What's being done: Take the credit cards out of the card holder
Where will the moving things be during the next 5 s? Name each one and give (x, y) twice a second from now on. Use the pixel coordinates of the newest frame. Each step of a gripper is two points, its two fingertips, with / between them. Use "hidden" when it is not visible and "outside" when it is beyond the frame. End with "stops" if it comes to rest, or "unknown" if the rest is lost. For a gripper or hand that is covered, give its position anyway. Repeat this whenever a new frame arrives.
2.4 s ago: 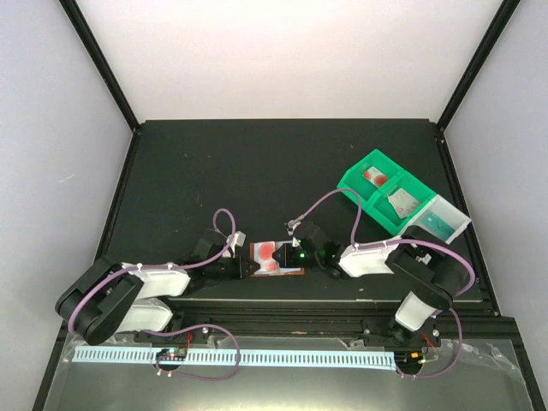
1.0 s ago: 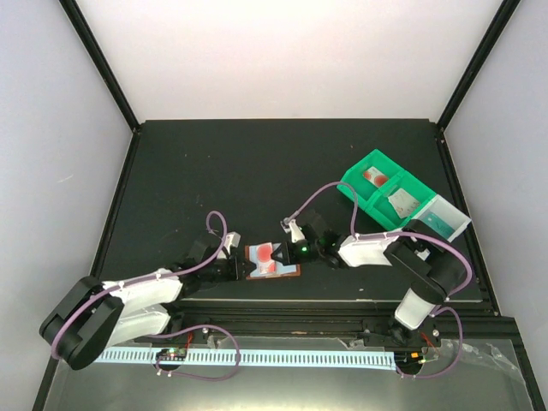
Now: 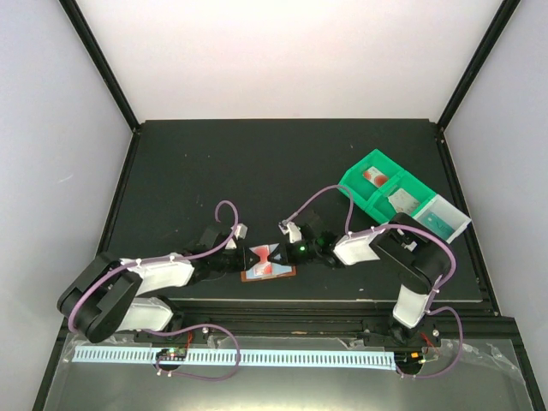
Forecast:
red and white credit card: (261, 260) (261, 260) (262, 260) (268, 259) (279, 258) (278, 251) (270, 243) (269, 246) (270, 263) (270, 273) (270, 275)
left gripper: (260, 258)/(259, 260) (256, 259)/(254, 261) (255, 258)/(254, 261) (254, 258)/(253, 260) (258, 254)/(256, 257) (264, 249)/(262, 252) (264, 249)/(262, 252) (264, 255)/(262, 258) (262, 269)/(261, 273) (261, 278)/(261, 281) (262, 280)/(261, 283)
right gripper: (267, 258)/(268, 260) (266, 257)/(267, 259) (268, 258)/(268, 260) (274, 256)/(275, 259) (284, 254)/(285, 257) (284, 249)/(285, 252) (278, 243)/(278, 245) (278, 246)/(278, 249) (286, 251)/(287, 256) (284, 256)/(286, 262) (277, 260)/(278, 264)

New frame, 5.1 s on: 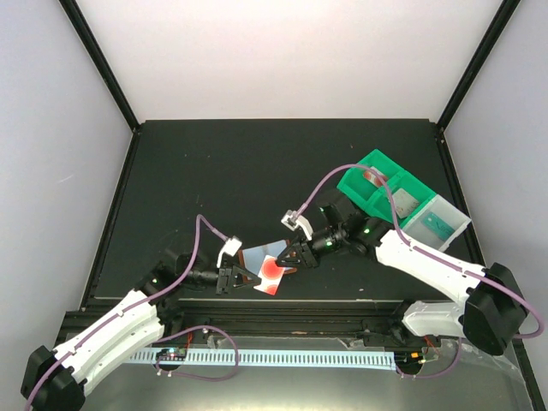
red and white credit card: (270, 275) (286, 249) (304, 219) (329, 191) (370, 171) (382, 172) (380, 174) (377, 175) (376, 176) (375, 177) hidden
left gripper: (262, 280)/(261, 283) (262, 270)/(261, 275) (261, 260)/(261, 265) (262, 253)/(261, 257) (263, 254)/(263, 259) (266, 255)/(265, 259) (266, 256)/(265, 260) (266, 258)/(265, 262) (266, 259)/(265, 263) (265, 259)/(264, 264) (262, 251)/(260, 256)
right gripper: (276, 260)/(277, 265) (292, 239)/(293, 242) (311, 214)/(312, 216) (336, 189)/(337, 192) (372, 173)/(373, 176) (375, 176)/(376, 179) (373, 173)/(375, 177) (371, 171)/(373, 175) (369, 167)/(372, 174) (371, 162)/(375, 173) (358, 157)/(358, 170)

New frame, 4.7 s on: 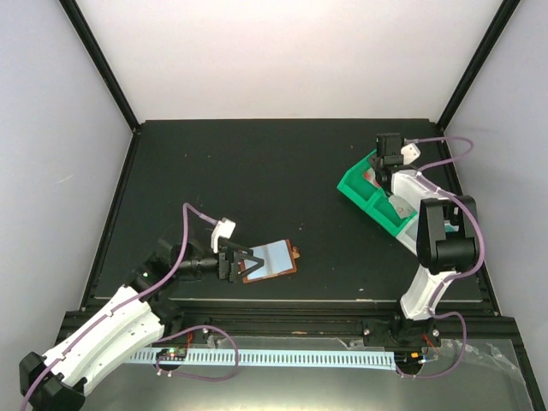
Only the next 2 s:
left gripper: (265, 259)/(264, 264) (260, 246)/(258, 251) (247, 226)/(245, 233) (232, 217)/(229, 225) (228, 224)/(225, 231)
right gripper: (372, 159)/(376, 173) (349, 155)/(346, 168) (338, 174)/(341, 191) (340, 202)/(346, 218) (342, 218)/(348, 232)

